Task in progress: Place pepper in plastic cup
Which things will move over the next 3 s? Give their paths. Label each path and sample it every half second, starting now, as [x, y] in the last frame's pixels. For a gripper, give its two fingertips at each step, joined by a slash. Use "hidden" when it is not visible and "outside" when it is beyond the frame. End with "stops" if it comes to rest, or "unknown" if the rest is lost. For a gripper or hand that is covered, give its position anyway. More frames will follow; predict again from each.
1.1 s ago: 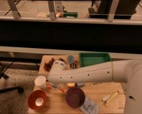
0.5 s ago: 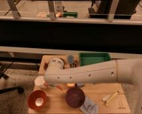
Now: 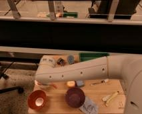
robot's right gripper: [45, 83]/[45, 82] [40, 82]/[40, 81] [37, 82]/[37, 81] [38, 80]/[38, 79] [37, 80]/[37, 79] [36, 83]/[37, 76] [37, 88]/[38, 72]

